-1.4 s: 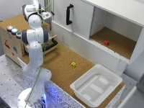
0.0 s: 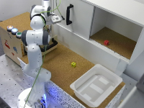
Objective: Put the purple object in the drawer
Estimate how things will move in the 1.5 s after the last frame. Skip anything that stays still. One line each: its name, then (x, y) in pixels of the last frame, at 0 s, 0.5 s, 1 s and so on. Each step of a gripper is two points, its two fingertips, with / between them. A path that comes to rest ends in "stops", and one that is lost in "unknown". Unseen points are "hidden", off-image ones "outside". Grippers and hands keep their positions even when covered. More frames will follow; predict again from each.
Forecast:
gripper: (49, 28)/(47, 29) (49, 33)/(47, 34) (49, 36)/(46, 36) (50, 33)/(44, 35)

